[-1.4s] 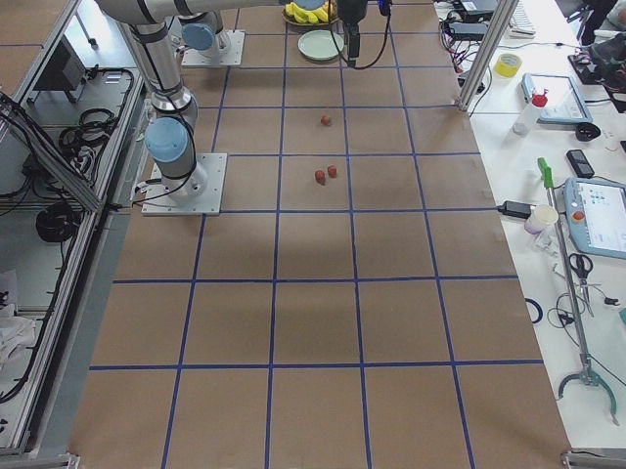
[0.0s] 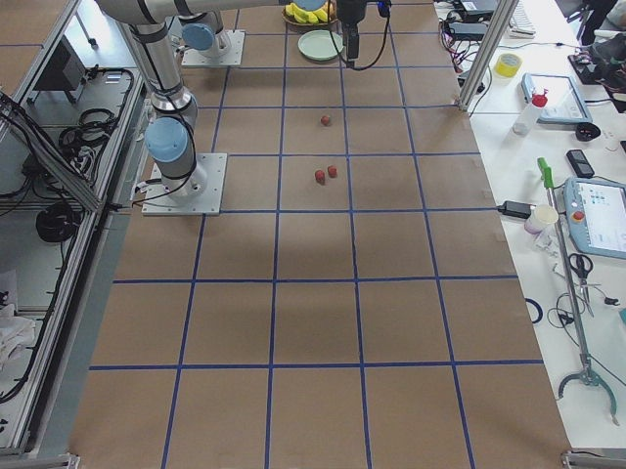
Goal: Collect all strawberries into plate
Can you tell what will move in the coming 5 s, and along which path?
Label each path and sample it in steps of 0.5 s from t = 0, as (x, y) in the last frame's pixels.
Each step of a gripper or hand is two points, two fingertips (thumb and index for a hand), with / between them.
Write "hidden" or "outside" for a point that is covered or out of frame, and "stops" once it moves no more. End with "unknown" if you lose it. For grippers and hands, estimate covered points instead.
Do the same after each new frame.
robot's right gripper: (347, 47)/(351, 66) (346, 46)/(349, 65) (342, 70)/(344, 88) (334, 102)/(335, 119) (324, 116)/(325, 128) (324, 117)/(325, 123) (322, 94)/(322, 101) (321, 82)/(320, 90) (329, 81)/(329, 97) (346, 108)/(348, 125) (344, 145)/(346, 163)

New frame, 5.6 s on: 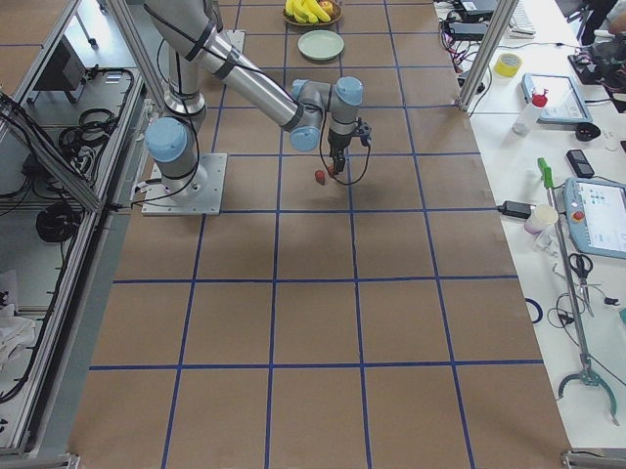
red strawberry: (332, 171) (331, 169) (330, 155) (330, 119) (328, 96) (323, 93) (320, 92) hidden hidden (322, 87) (322, 87)
robot's right gripper: (331, 159)/(334, 175) (332, 164)/(334, 173) (335, 159)/(336, 166) (339, 116)/(338, 123) (328, 89)/(327, 96) (324, 87)/(323, 94) (328, 80)/(326, 98) (347, 102)/(344, 122) (338, 146)/(337, 167) (324, 163)/(323, 182) (319, 173)/(319, 181)

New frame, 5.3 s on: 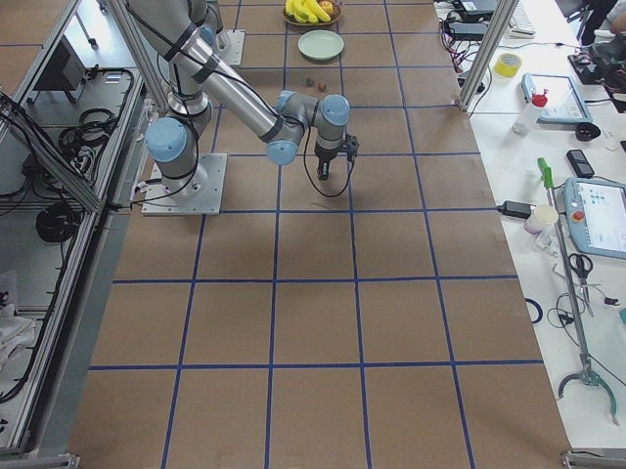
red strawberry: (322, 176) hidden hidden hidden (331, 95) stops
black smartphone: hidden hidden hidden hidden (73, 49) (73, 38) (73, 25) (71, 19) (68, 18) (63, 78) (49, 98)
hand on the left: outside outside outside outside (29, 94)/(45, 89) (45, 78)/(57, 76) (63, 58)/(71, 59) (69, 49)/(75, 51) (67, 47)/(73, 49) (51, 107)/(55, 101) (32, 112)/(37, 107)
hand on the right: outside outside outside outside (76, 70)/(88, 64) (75, 61)/(88, 51) (74, 49)/(88, 36) (71, 45)/(86, 28) (66, 46)/(83, 26) (61, 100)/(81, 87) (48, 117)/(67, 105)
robot's left gripper: outside outside outside outside outside outside outside outside outside (332, 15)/(333, 25) (330, 36)/(331, 48)
robot's right gripper: (321, 169)/(321, 177) (329, 129)/(329, 136) (330, 94)/(329, 101) (329, 89)/(328, 97) (332, 78)/(329, 97) (342, 70)/(341, 88) (346, 63)/(344, 81) (348, 54)/(346, 72) (348, 47)/(347, 62) (353, 42)/(353, 58) (356, 42)/(355, 59)

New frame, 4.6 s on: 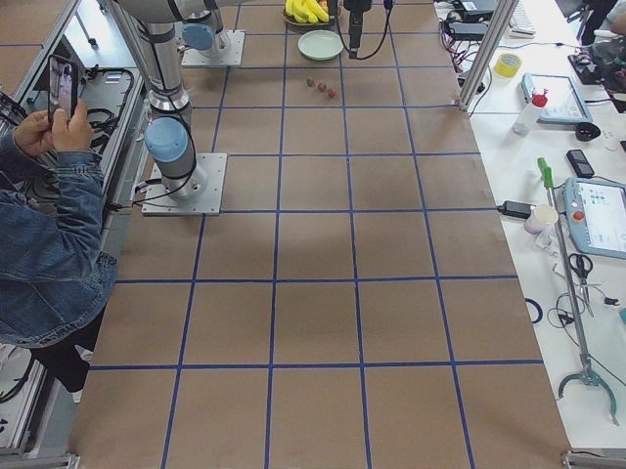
black smartphone: (63, 91) (45, 100) (28, 109) (17, 112) (7, 112) hidden hidden hidden hidden hidden hidden
hand on the left: (48, 119)/(52, 111) (29, 110)/(34, 106) (9, 101)/(16, 101) outside outside outside outside outside outside outside outside
hand on the right: (60, 111)/(80, 100) (45, 118)/(64, 107) (31, 125)/(48, 114) (19, 125)/(35, 115) (9, 123)/(23, 114) outside outside outside outside outside outside
robot's left gripper: (331, 21)/(332, 31) (328, 39)/(330, 53) (316, 62)/(318, 76) (313, 72)/(314, 86) (313, 75)/(314, 87) (311, 81)/(312, 86) (318, 69)/(318, 74) (329, 43)/(329, 47) (328, 38)/(328, 42) (329, 33)/(330, 42) (334, 50)/(329, 62)
robot's right gripper: (355, 43)/(354, 59) (356, 42)/(355, 59) (355, 45)/(356, 63) (357, 50)/(360, 68) (352, 55)/(353, 74) (348, 51)/(349, 70) (351, 48)/(352, 68) stops

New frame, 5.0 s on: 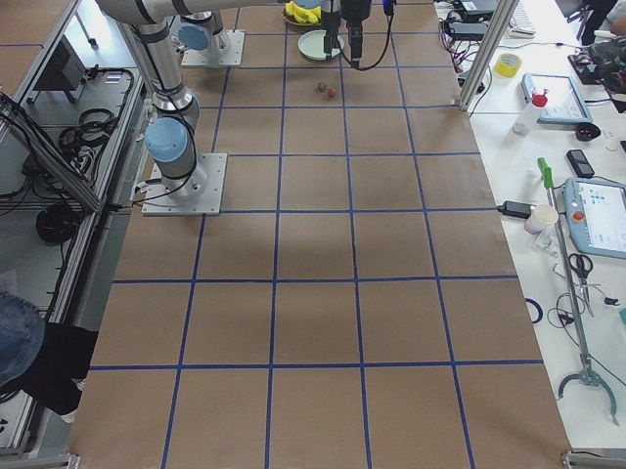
robot's left gripper: (334, 51)/(329, 63) (334, 71)/(327, 83) (325, 83)/(317, 95) (326, 84)/(319, 95) (318, 89)/(315, 94) (322, 84)/(320, 88) (334, 57)/(333, 61) (333, 34)/(333, 38) (327, 32)/(327, 39) (339, 24)/(341, 35) (338, 51)/(343, 62)

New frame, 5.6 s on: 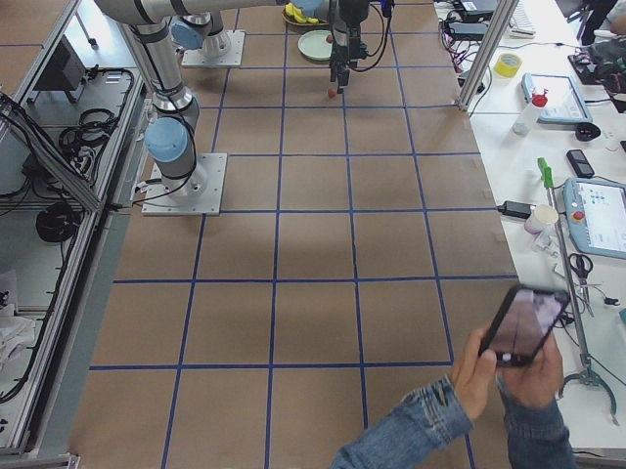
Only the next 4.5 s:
red strawberry: (332, 93) (332, 93) (332, 93) hidden hidden hidden hidden hidden hidden (312, 46)
black smartphone: (523, 326) (493, 249) (464, 171) (458, 173) (460, 199) (462, 225) (489, 296) (494, 331) (495, 361) (496, 389)
hand on the left: (490, 353)/(488, 325) (465, 283)/(460, 253) (441, 213)/(431, 181) (437, 219)/(426, 183) (438, 246)/(428, 208) (440, 274)/(429, 232) (463, 348)/(456, 292) (471, 380)/(460, 325) (476, 406)/(461, 354) (481, 429)/(462, 380)
hand on the right: (509, 363)/(549, 330) (481, 288)/(518, 254) (453, 213)/(488, 178) (453, 217)/(484, 180) (460, 245)/(487, 205) (467, 272)/(490, 230) (493, 344)/(519, 297) (497, 374)/(524, 332) (498, 397)/(525, 361) (498, 418)/(526, 388)
robot's left gripper: (333, 81)/(340, 92) (329, 86)/(335, 98) (328, 86)/(333, 97) (328, 88)/(331, 95) (331, 85)/(333, 90) (340, 60)/(341, 65) (341, 35)/(341, 40) (331, 38)/(331, 43) (332, 33)/(332, 41) (338, 14)/(340, 26)

